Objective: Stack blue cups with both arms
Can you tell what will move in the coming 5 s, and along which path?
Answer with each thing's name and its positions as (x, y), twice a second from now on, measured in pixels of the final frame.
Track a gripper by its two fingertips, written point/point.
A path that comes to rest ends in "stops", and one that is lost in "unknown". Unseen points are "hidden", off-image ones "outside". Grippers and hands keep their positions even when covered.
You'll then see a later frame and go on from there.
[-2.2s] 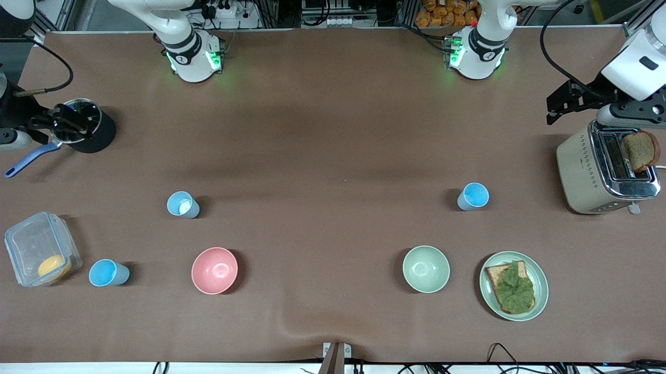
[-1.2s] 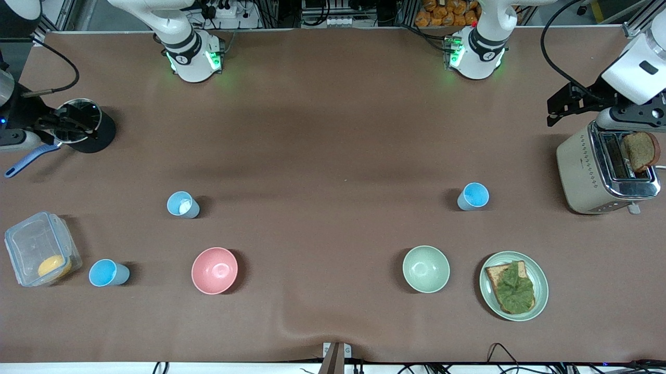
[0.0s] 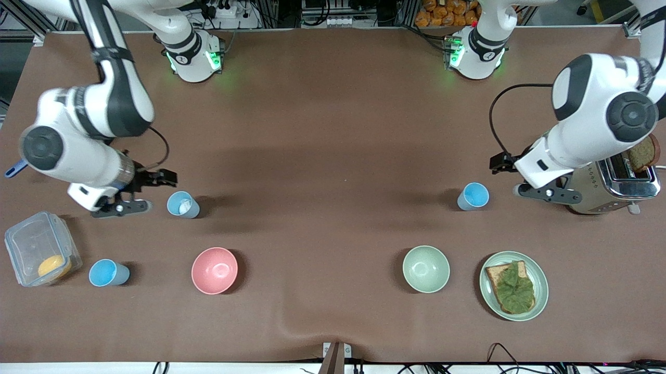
light blue cup with white contents: (183, 205) (183, 205) (183, 205) (187, 206) (192, 206) (243, 196) (294, 185) (325, 179) stops
blue cup: (473, 196) (473, 196) (473, 196) (473, 196) (473, 196) (473, 196) (473, 196) (474, 196) (475, 195) (459, 185) (417, 167)
robot's left gripper: (494, 172)/(529, 177) (479, 184)/(510, 188) (471, 193)/(499, 197) (476, 196)/(504, 200) (473, 195)/(501, 200) (472, 196)/(499, 200) (469, 198)/(496, 202) (477, 200)/(487, 202) (481, 202)/(483, 202) (485, 193)/(486, 193) (441, 177)/(443, 177)
robot's right gripper: (141, 189)/(174, 184) (178, 205)/(207, 203) (187, 204)/(210, 202) (195, 207)/(197, 207) (199, 206)/(200, 206) (283, 190)/(284, 190) (327, 185)/(328, 185) (327, 181)/(345, 184) (279, 187)/(311, 191) (169, 191)/(205, 191) (99, 193)/(134, 191)

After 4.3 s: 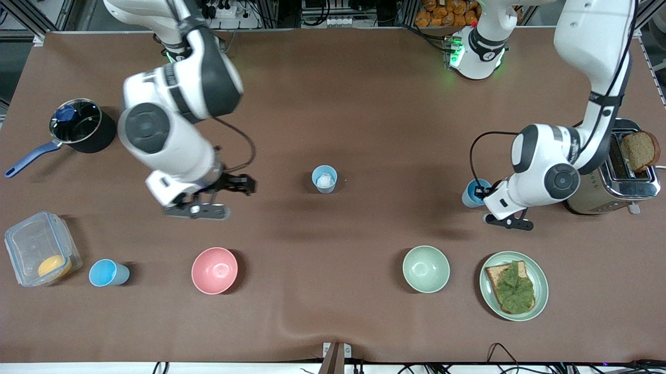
blue cup: (477, 193) (434, 175) (392, 156) (356, 150) (329, 155) (325, 165) (323, 169) (323, 170) stops
robot's left gripper: (483, 198)/(485, 198) (462, 188)/(463, 188) (405, 161)/(407, 161) (364, 154)/(365, 154) (338, 160)/(339, 160) (334, 169)/(336, 168) (332, 171)/(333, 171) (332, 171)/(333, 171) (332, 174)/(336, 173) (322, 180)/(346, 176) (365, 204)/(396, 195)
robot's right gripper: (212, 189)/(247, 191) (125, 198)/(160, 195) (84, 180)/(119, 176) (69, 167)/(107, 162) (48, 171)/(89, 168) (37, 153)/(79, 150) stops

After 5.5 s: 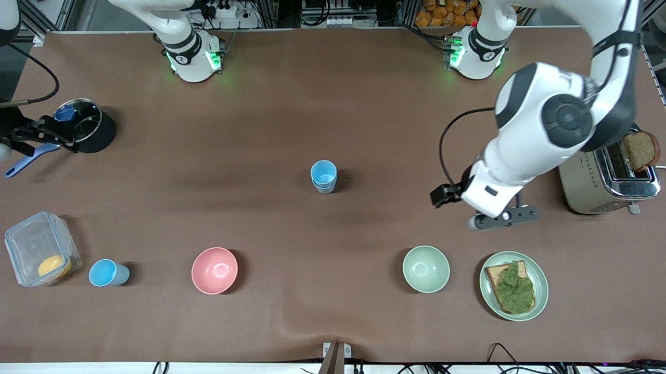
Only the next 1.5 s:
robot's left gripper: (438, 205)/(473, 199) (499, 177)/(539, 176) (542, 142)/(586, 144) (554, 131)/(601, 131)

